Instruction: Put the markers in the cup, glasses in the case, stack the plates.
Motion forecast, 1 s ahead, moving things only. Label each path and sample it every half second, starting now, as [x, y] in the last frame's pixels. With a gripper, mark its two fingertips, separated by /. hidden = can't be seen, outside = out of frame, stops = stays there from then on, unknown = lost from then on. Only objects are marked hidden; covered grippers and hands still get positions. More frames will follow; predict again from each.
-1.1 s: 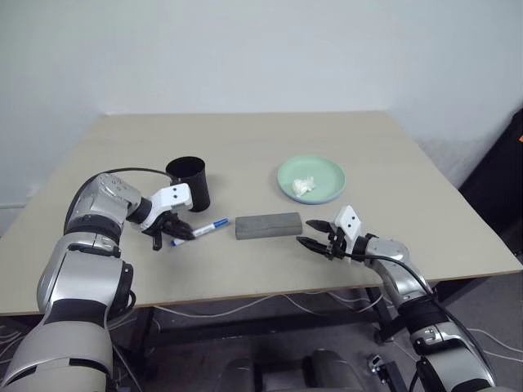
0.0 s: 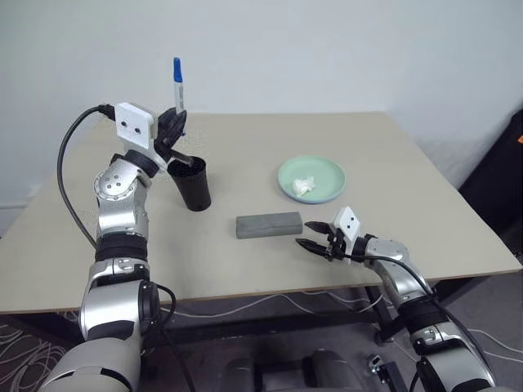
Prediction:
white marker with blue cap: [179, 96] [176, 130] [199, 178]
left gripper: [175, 107]/[186, 110] [172, 137]/[182, 138] [174, 137]/[198, 144]

